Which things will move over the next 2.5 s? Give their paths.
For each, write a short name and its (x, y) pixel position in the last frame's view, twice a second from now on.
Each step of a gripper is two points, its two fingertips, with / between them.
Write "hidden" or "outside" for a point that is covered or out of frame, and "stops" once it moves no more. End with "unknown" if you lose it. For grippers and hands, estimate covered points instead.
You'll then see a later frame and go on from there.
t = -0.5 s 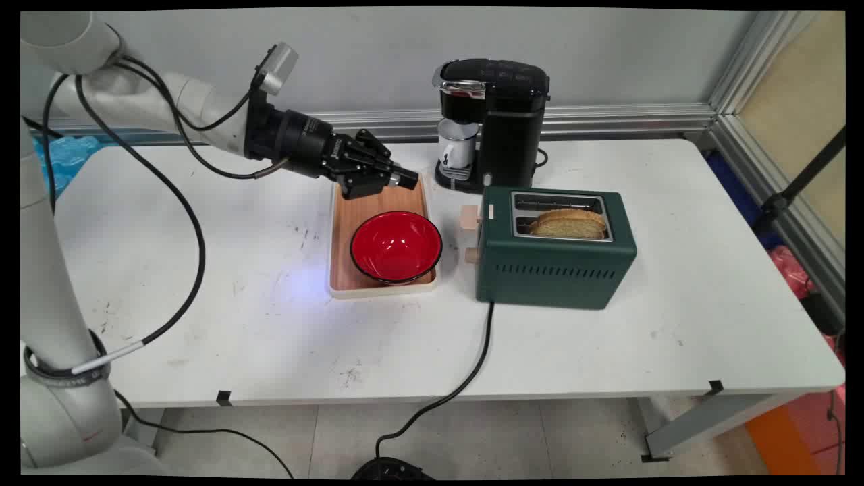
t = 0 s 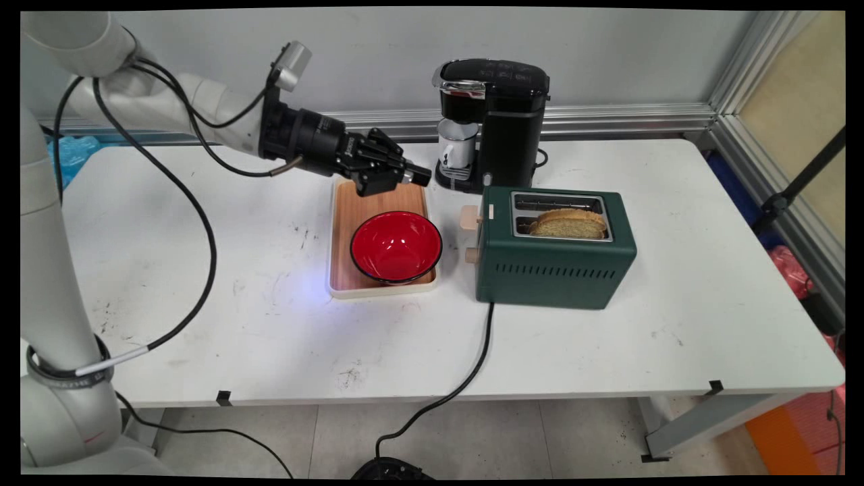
black robot gripper: (427, 182)/(429, 174) (438, 199)/(441, 191) (451, 205)/(454, 197) (464, 204)/(467, 196) (474, 209)/(477, 201) (475, 220)/(478, 212)

